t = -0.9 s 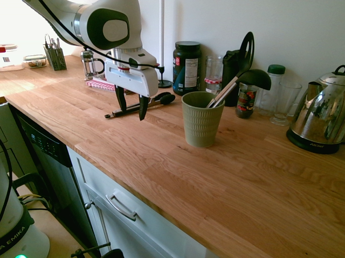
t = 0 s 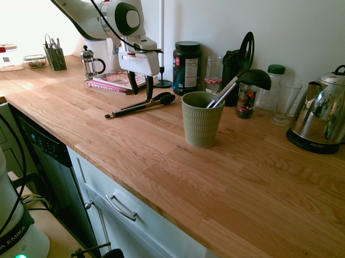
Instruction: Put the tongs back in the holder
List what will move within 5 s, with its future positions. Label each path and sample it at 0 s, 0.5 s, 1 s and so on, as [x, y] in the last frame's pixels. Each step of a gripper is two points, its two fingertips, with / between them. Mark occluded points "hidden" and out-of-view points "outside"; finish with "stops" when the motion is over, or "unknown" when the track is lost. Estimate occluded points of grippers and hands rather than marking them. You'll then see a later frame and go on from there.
black and steel tongs: [143, 105] [143, 105] [143, 105] [143, 105] [143, 105] [144, 100] [149, 77] [166, 46] [192, 29] [211, 42] [204, 67]
gripper: [150, 96]/[138, 92] [149, 97]/[140, 92] [153, 101]/[145, 95] [154, 104]/[147, 98] [153, 101]/[150, 99] [153, 99]/[153, 99] [148, 65]/[148, 65] [151, 35]/[151, 35] outside [208, 22]/[208, 22] [198, 56]/[198, 56]

